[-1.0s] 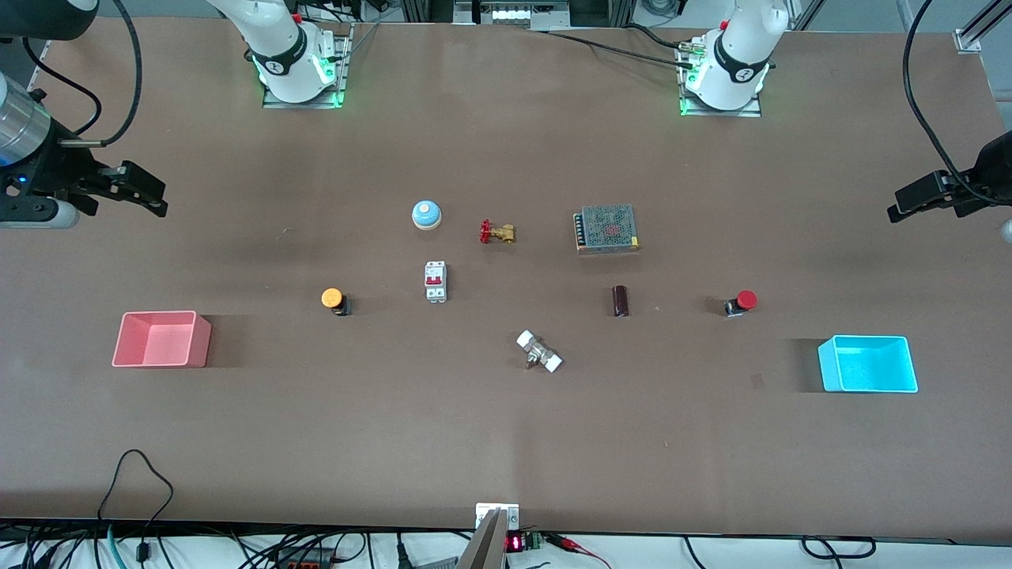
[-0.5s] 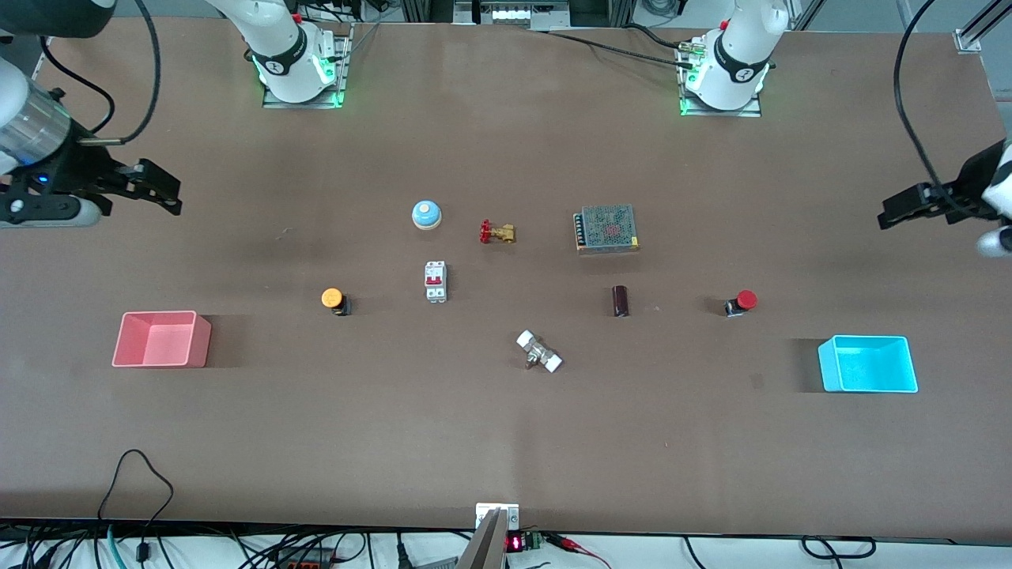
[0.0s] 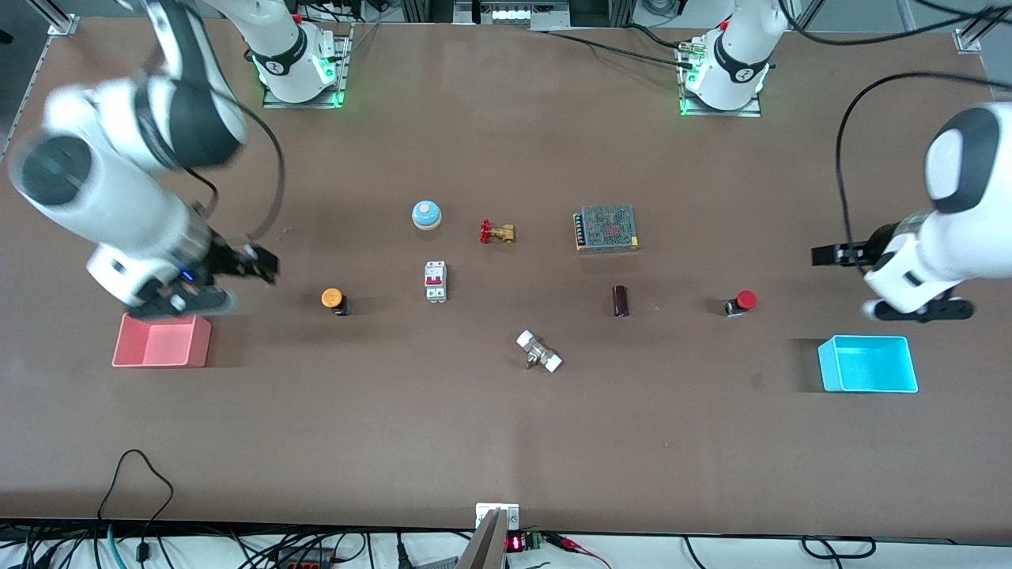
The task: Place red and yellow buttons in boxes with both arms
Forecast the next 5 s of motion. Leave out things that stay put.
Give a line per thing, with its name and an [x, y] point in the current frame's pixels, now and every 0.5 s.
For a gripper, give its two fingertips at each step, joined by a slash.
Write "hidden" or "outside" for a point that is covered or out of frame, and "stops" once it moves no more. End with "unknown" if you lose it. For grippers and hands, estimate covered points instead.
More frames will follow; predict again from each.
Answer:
yellow push button: [334, 300] [334, 300] [334, 300] [334, 300] [334, 300] [334, 300] [282, 299] [212, 298] [143, 297] [139, 331] [154, 340]
red push button: [740, 303] [740, 303] [740, 303] [740, 303] [740, 303] [740, 303] [776, 309] [825, 317] [873, 325] [891, 352] [887, 363]
robot's left gripper: [815, 259]/[870, 258] [766, 286]/[813, 286] [734, 301]/[776, 300] [723, 303]/[762, 300] [719, 301]/[755, 297] [718, 302]/[752, 298] [724, 301]/[741, 299] [771, 318]/[789, 315] [857, 325]/[875, 320] [876, 352]/[896, 349] [869, 359]/[888, 356]
robot's right gripper: [214, 286]/[269, 280] [262, 322]/[310, 320] [299, 318]/[343, 313] [303, 313]/[346, 307] [311, 309]/[353, 303] [325, 310]/[349, 306] [330, 309]/[345, 307] [292, 318]/[308, 314] [125, 308]/[144, 301] [130, 342]/[147, 334] [146, 352]/[162, 345]

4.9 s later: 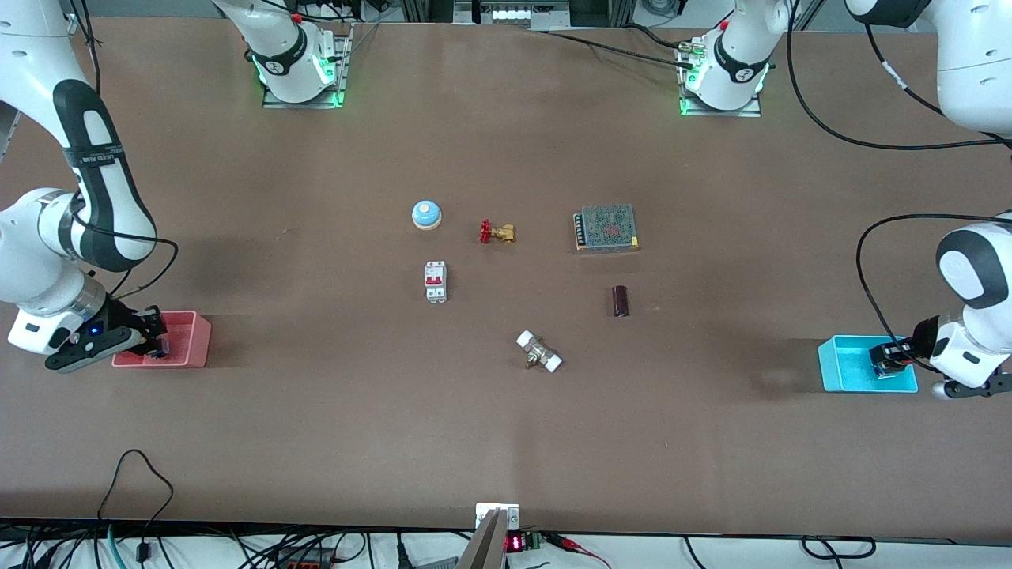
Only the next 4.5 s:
red push button: [889, 364] [882, 362] [875, 362] [867, 363] stops
robot's left gripper: [872, 360]/[892, 358] [866, 360]/[885, 357] [859, 360]/[877, 357] [852, 360]/[870, 357] [847, 364]/[881, 359] [861, 359]/[907, 356] [852, 311]/[907, 310] [861, 274]/[919, 271] [869, 254]/[927, 249] [865, 229]/[924, 225]
robot's right gripper: [143, 352]/[159, 345] [152, 349]/[168, 343] [158, 347]/[173, 341] [154, 348]/[177, 339] [139, 352]/[180, 335] [80, 318]/[132, 295] [116, 226]/[177, 215] [109, 195]/[172, 184] stops

